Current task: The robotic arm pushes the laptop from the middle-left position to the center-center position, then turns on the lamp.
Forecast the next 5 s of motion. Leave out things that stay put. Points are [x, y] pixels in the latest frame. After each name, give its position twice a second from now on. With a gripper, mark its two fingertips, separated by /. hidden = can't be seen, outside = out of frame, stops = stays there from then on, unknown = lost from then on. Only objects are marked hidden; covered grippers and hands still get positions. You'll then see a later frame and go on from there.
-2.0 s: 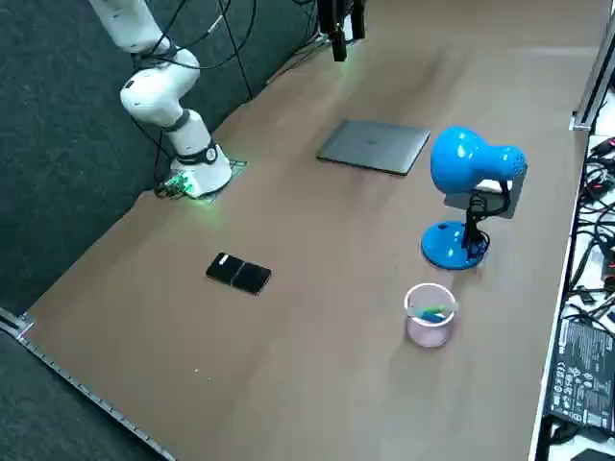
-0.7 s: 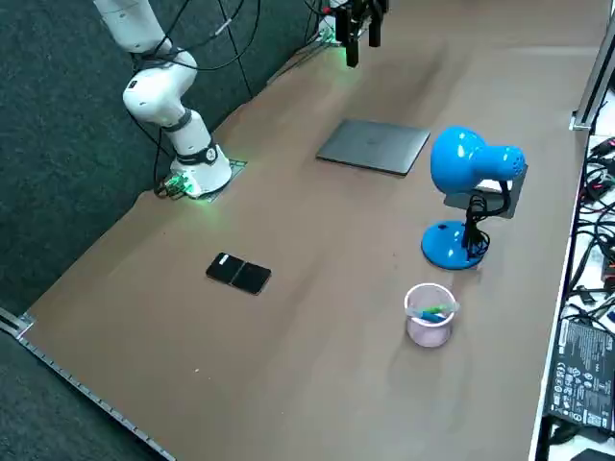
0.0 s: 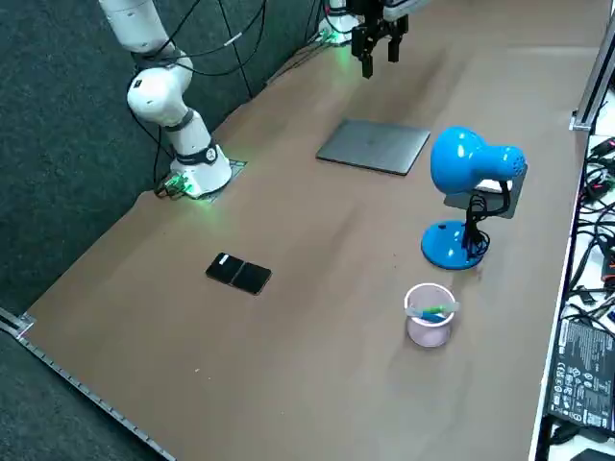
closed gray laptop: [374, 146] [374, 146] [374, 146] [374, 146] [374, 146] [374, 146] [374, 146] [373, 147] [373, 148] [369, 155] [365, 161]
black two-finger gripper: [368, 77]/[393, 61] [374, 85]/[400, 73] [381, 93]/[408, 86] [387, 101]/[415, 99] [385, 107]/[412, 107] [382, 113]/[408, 115] [380, 118]/[405, 121] [380, 122]/[404, 124] [380, 125]/[404, 128] [379, 131]/[403, 134] [378, 136]/[402, 141]

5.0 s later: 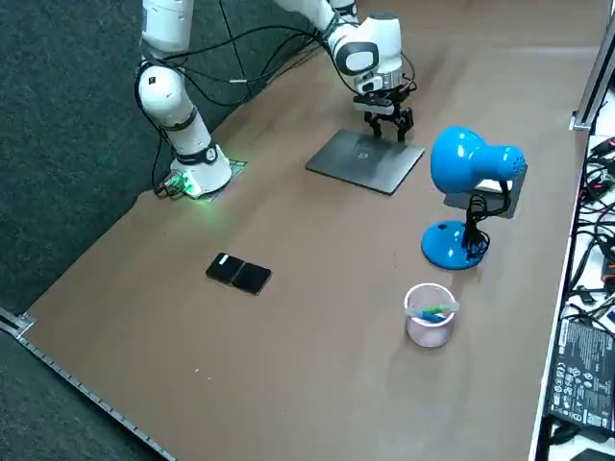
closed gray laptop: [365, 161] [359, 168] [353, 175] [347, 183] [343, 188] [340, 191] [338, 195] stops
black two-finger gripper: [378, 136]/[402, 141] [371, 143]/[395, 147] [364, 149]/[388, 154] [358, 155]/[382, 160] [354, 160]/[379, 165] [351, 162]/[377, 167] [348, 164]/[374, 170] [356, 160]/[383, 163] [370, 151]/[398, 150] [384, 143]/[412, 138] [397, 149]/[423, 141]

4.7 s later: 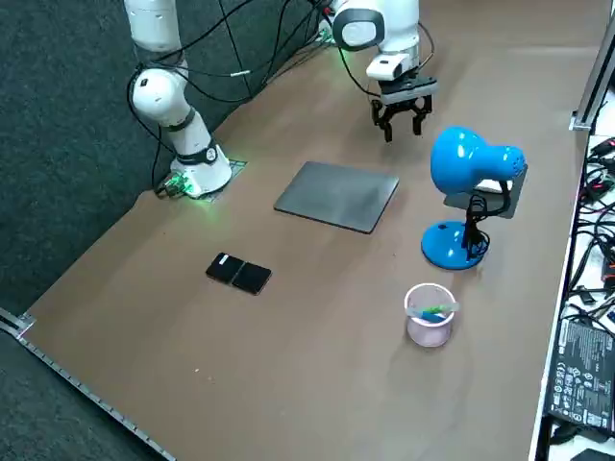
black two-finger gripper: [388, 140]/[417, 134] [402, 153]/[426, 145] [416, 166]/[435, 157] [429, 179]/[443, 168] [436, 189]/[447, 182] [442, 201]/[450, 195] [444, 212]/[450, 207] [443, 220]/[449, 216] [442, 227]/[448, 223] stops

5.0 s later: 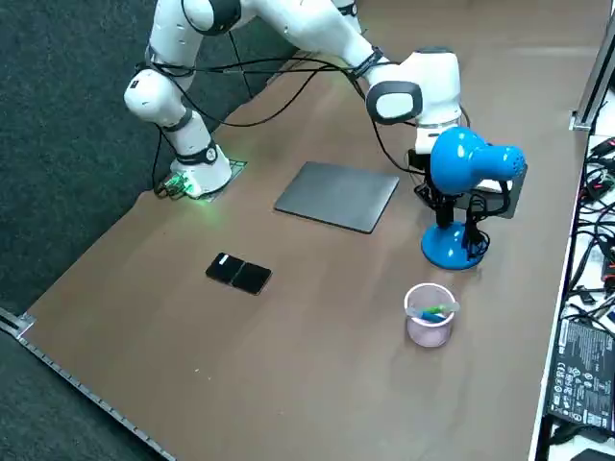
black two-finger gripper: [443, 228]/[449, 225] [443, 228]/[449, 225] [444, 228]/[450, 225] [444, 228]/[451, 225] [446, 228]/[453, 225] [448, 228]/[455, 225] [450, 226]/[456, 223] [451, 224]/[457, 222] [450, 221]/[456, 218] [447, 205]/[454, 200] [445, 162]/[453, 156]

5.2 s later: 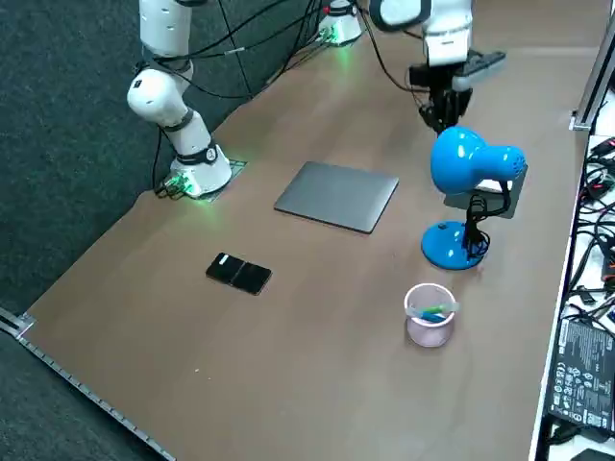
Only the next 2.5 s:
black two-finger gripper: [444, 141]/[453, 134] [414, 109]/[426, 98] [385, 77]/[399, 62] [364, 63]/[380, 46] [348, 58]/[365, 40] [331, 54]/[349, 34]

